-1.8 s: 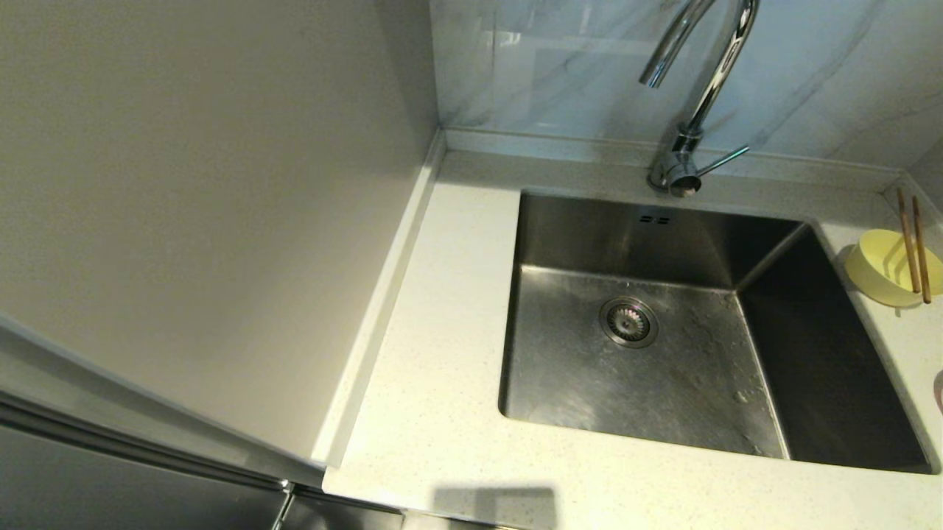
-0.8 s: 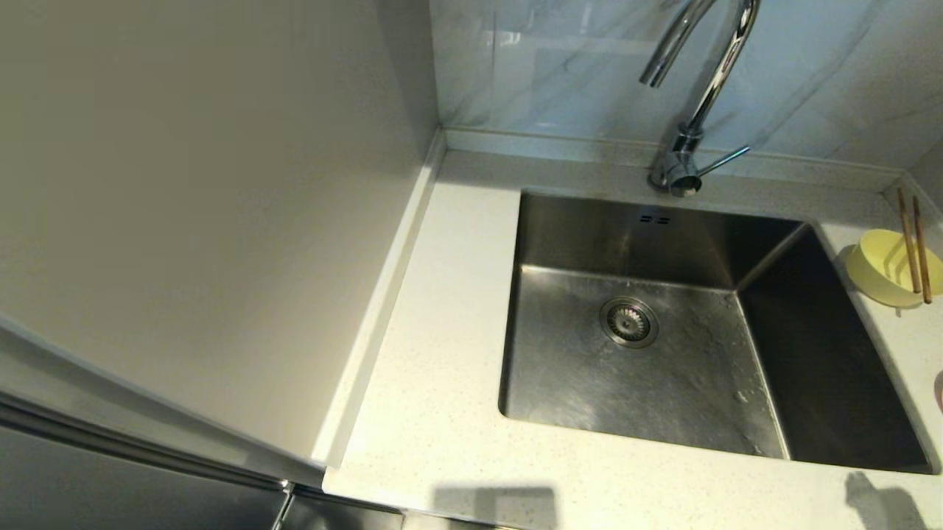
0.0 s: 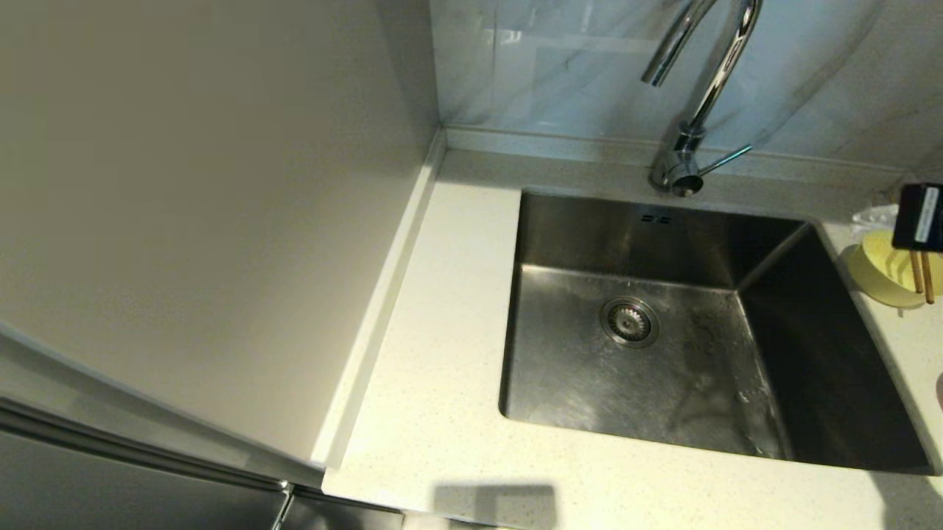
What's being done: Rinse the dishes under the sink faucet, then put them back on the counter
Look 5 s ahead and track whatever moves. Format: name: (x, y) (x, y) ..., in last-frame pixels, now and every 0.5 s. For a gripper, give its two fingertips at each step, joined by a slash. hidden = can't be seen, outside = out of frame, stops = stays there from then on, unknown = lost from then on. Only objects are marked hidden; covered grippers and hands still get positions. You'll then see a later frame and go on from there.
pair of wooden chopsticks: (914, 247) (916, 247) (918, 247) (919, 247) (919, 247) (919, 247) (919, 247) (919, 247) (906, 241) (909, 235) (929, 199)
robot's right gripper: (860, 216)/(862, 217) (907, 205)/(909, 206) (940, 216)/outside (920, 214)/outside (899, 230)/outside (893, 242)/outside (882, 255)/outside (879, 252)/(941, 271) (890, 265)/(898, 268) (892, 258)/(901, 261) (914, 239)/(923, 241)

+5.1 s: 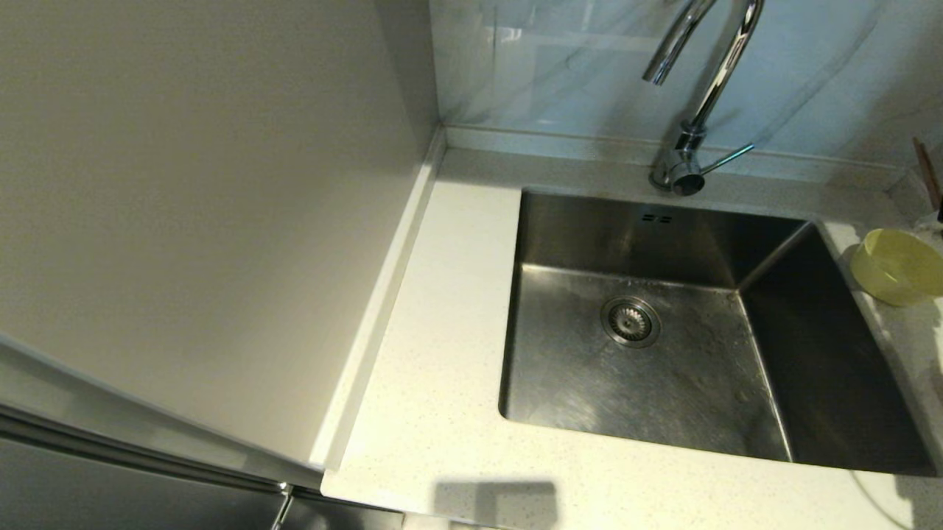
pair of wooden chopsticks: (934, 188) (896, 244) (806, 294) (723, 310) (674, 316) (645, 328) (636, 333) stops
robot's right gripper: (923, 231)/(932, 234) (902, 274)/(912, 276) (808, 326)/(816, 326) (712, 332)/(720, 332) (674, 335)/(681, 335) (644, 345)/(650, 344) (637, 352)/(643, 352) (636, 344)/(668, 343) (681, 291)/(695, 291) (827, 178)/(829, 178) (850, 178)/(886, 185)

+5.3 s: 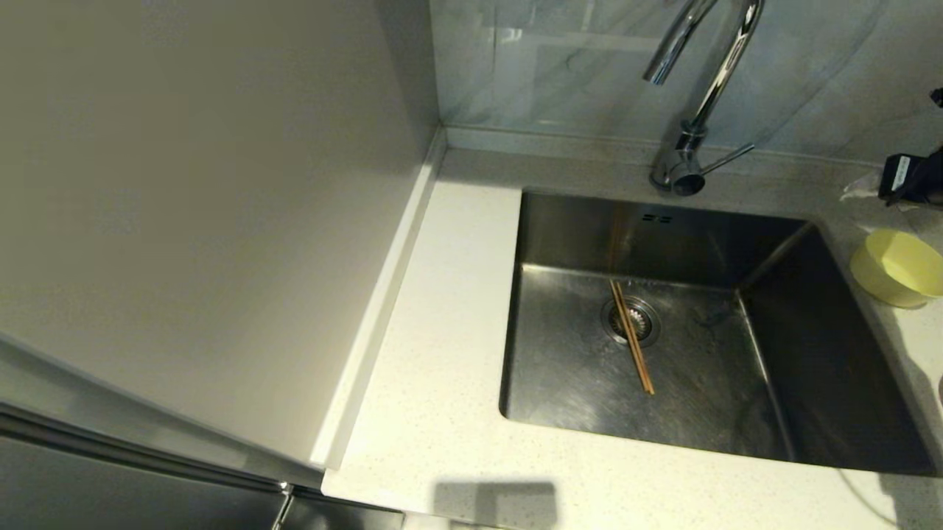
yellow bowl: (896, 268) (896, 268) (896, 267) (895, 263) (882, 262) (789, 287) (697, 312) (674, 307) (659, 302) (659, 314) (661, 315)
robot's right gripper: (851, 194)/(902, 204) (841, 233)/(902, 247) (835, 253)/(891, 267) (856, 261)/(859, 262) (838, 253)/(841, 254) (739, 306)/(742, 306) (655, 307)/(658, 307) (621, 302)/(623, 302) (633, 299)/(635, 299) (626, 304)/(643, 302) (621, 290)/(658, 288)

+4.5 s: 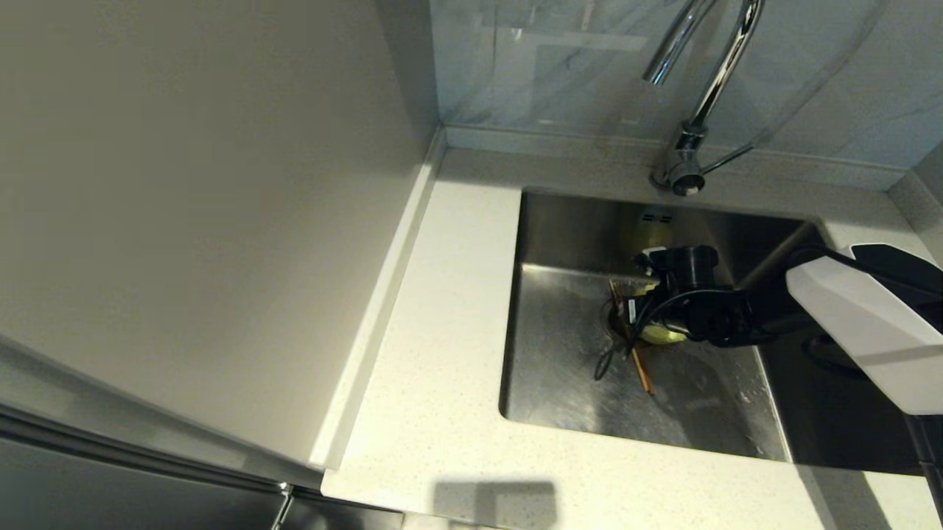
pink bowl: hidden hidden hidden hidden (940, 393) (940, 393) (940, 393) (940, 393) (940, 391) (872, 367) (732, 337)
robot's right gripper: (625, 304)/(644, 302) (622, 287)/(660, 286) (690, 258)/(696, 258) (895, 234)/(897, 234) outside outside outside (942, 371)/outside outside (847, 328)/(849, 329) (686, 332)/(689, 332)

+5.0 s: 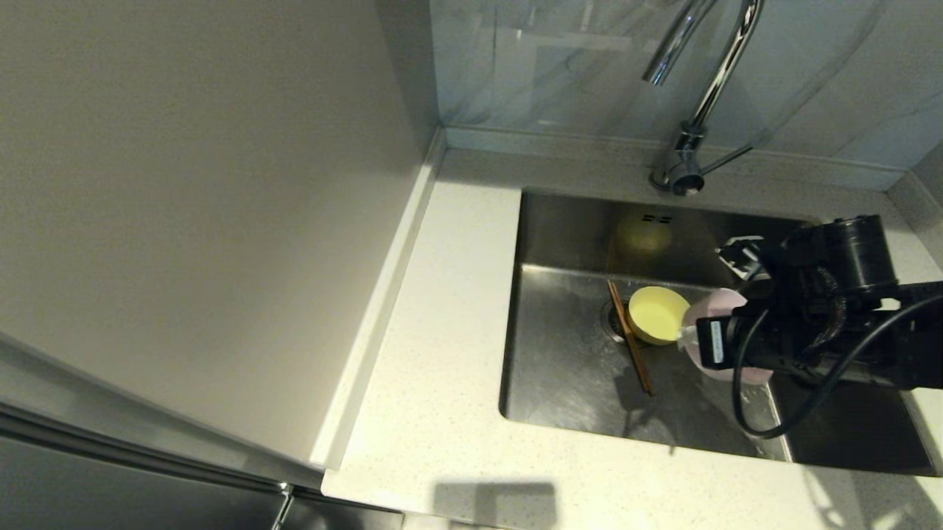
pink bowl: (732, 337) (684, 338) (635, 339) (601, 339) stops
robot's right gripper: (686, 332)/(689, 332) (613, 353)/(615, 353) (573, 351)/(575, 350) (567, 333)/(569, 333) (559, 324)/(588, 322) (566, 297)/(610, 300) (638, 289)/(649, 290) (715, 182)/(717, 182) (722, 114)/(724, 114) (718, 136)/(720, 136) (715, 124)/(716, 124)

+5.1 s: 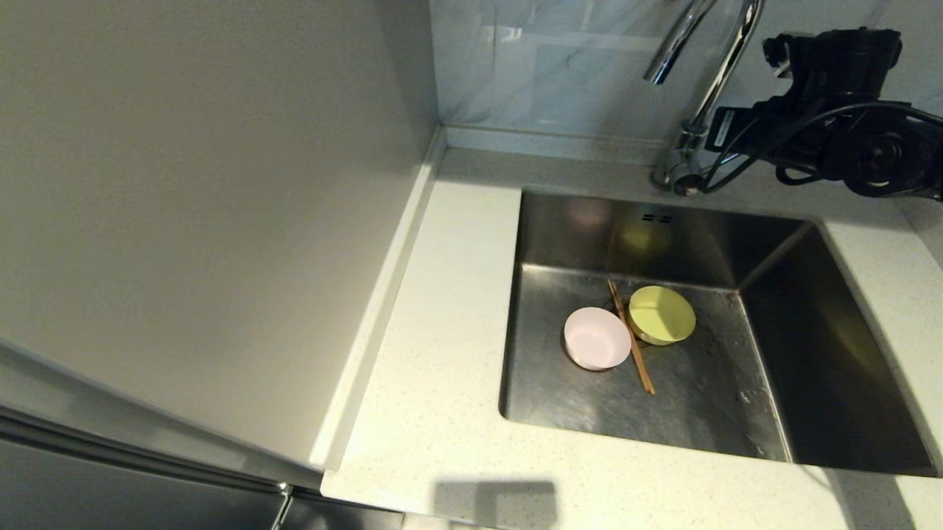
robot's right gripper: (714, 124)/(716, 124) (721, 127)/(723, 126) (726, 141)/(728, 141) (723, 151)/(724, 150) (728, 162)/(730, 161) (734, 172)/(735, 171) (771, 138)/(772, 138) (756, 112)/(757, 112) (722, 143)/(723, 142) (733, 159)/(735, 159) (742, 157)/(744, 157)

